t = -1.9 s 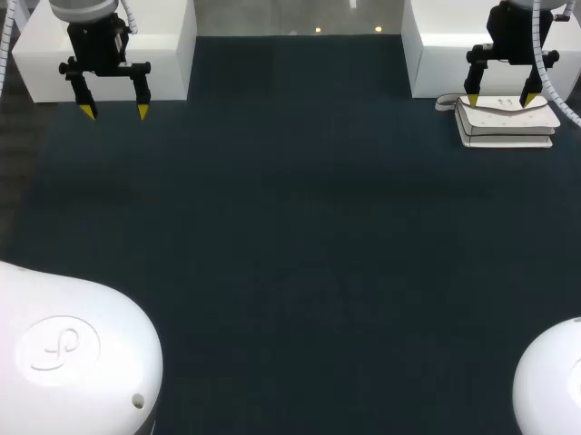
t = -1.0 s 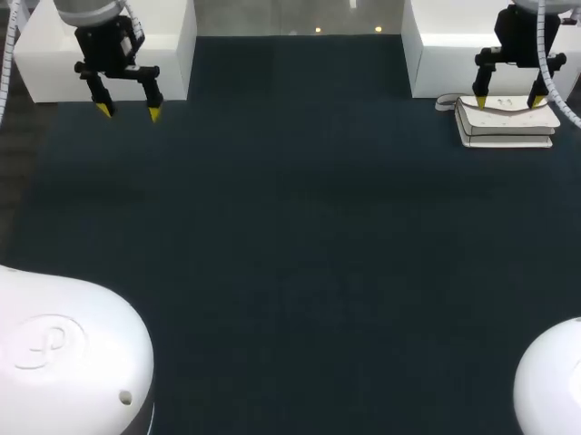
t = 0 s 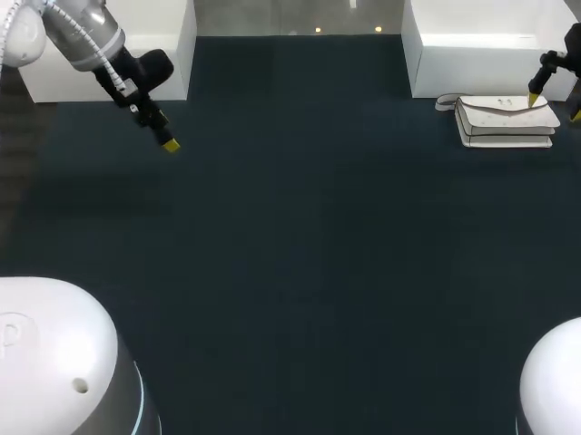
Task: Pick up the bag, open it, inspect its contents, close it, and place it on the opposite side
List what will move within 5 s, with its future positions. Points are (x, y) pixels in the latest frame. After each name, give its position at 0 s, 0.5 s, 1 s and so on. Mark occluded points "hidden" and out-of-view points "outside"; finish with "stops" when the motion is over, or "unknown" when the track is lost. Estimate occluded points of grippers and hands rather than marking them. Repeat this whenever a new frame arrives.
white handbag: (506, 121) (506, 121) (506, 121) (506, 121) (506, 121) (506, 121) (505, 122) (502, 124) (482, 133) (458, 144) (442, 150)
robot's left gripper: (167, 131) (182, 130) (189, 138) stops
robot's right gripper: (555, 108) (555, 108) (564, 109) (567, 113) (563, 113) (557, 117) (554, 116) (551, 117) (532, 124) (508, 130) (485, 136)

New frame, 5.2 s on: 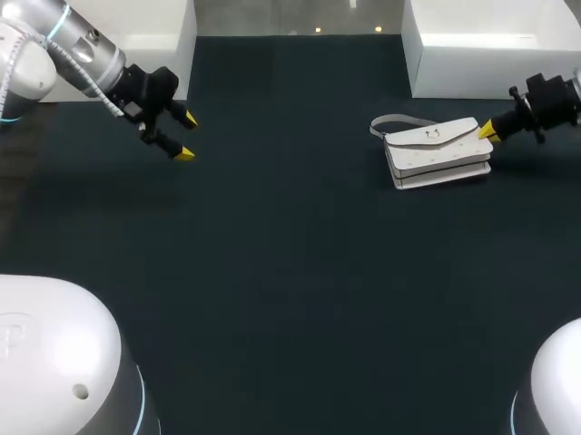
white handbag: (436, 152) (416, 160) (397, 168) (398, 168) (397, 168) (383, 167) (359, 166) (341, 169) (314, 169) (301, 167) (300, 165)
robot's right gripper: (485, 137) (463, 149) (447, 159) (450, 162) (444, 163) (433, 160) (397, 164) (391, 164) (357, 164) (344, 161) (345, 160)

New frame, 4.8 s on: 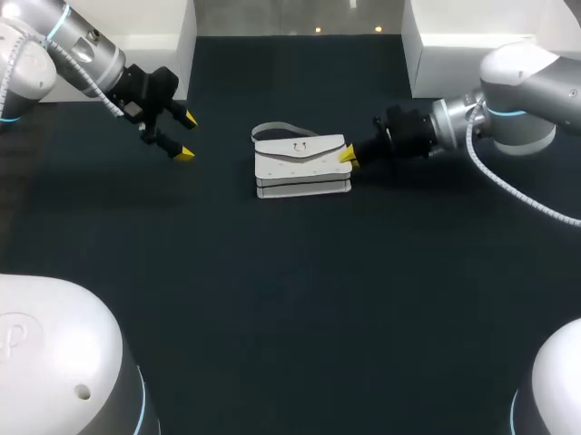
robot's left gripper: (188, 137) (188, 137) (188, 137) (188, 137) (188, 137) (188, 137) (192, 130) (204, 125) (213, 129) (237, 126) (249, 127)
robot's right gripper: (346, 160) (342, 159) (336, 159) (351, 146) (351, 130) (343, 131) (332, 124) (329, 137) (328, 141) (323, 159) (325, 168)

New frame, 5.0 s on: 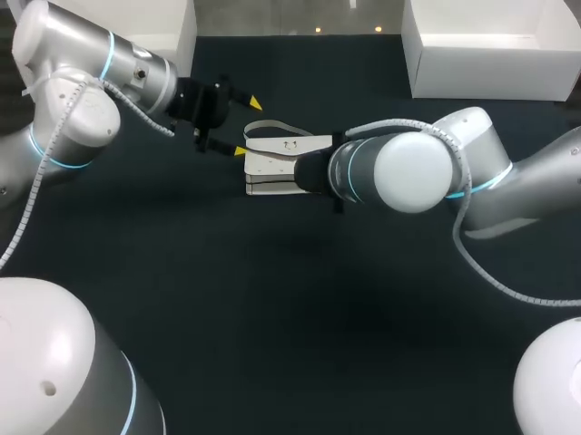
robot's left gripper: (249, 127) (252, 126) (253, 127) (253, 127) (259, 134) (262, 144) (263, 146) (262, 144) (261, 148) (266, 148) (266, 150)

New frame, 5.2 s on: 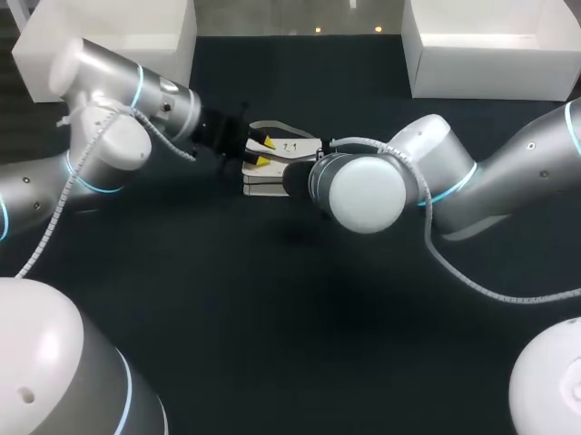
white handbag: (291, 165) (291, 165) (290, 164) (290, 164) (289, 164) (289, 163) (289, 162) (289, 160) (288, 157) (283, 148) (278, 138)
robot's left gripper: (267, 151) (271, 150) (273, 145) (263, 118) (264, 120) (272, 127) (274, 127) (274, 125) (273, 124) (269, 109) (262, 92)
robot's right gripper: (319, 172) (319, 172) (319, 172) (318, 172) (319, 172) (319, 172) (319, 172) (319, 172) (318, 172) (315, 156) (314, 131)

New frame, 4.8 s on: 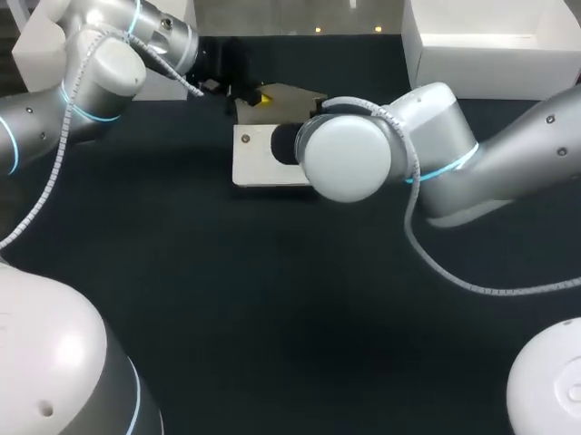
white handbag: (281, 140) (272, 137) (271, 137) (273, 133) stops
robot's left gripper: (266, 96) (257, 92) (256, 92) (257, 86) (255, 85) (257, 84) (259, 82) (258, 83) (259, 82) (258, 82) (256, 87)
robot's right gripper: (315, 138) (309, 117) (306, 109) (303, 98) (298, 106) (301, 119) (302, 114) (300, 123) (299, 127) (298, 126) (300, 134)

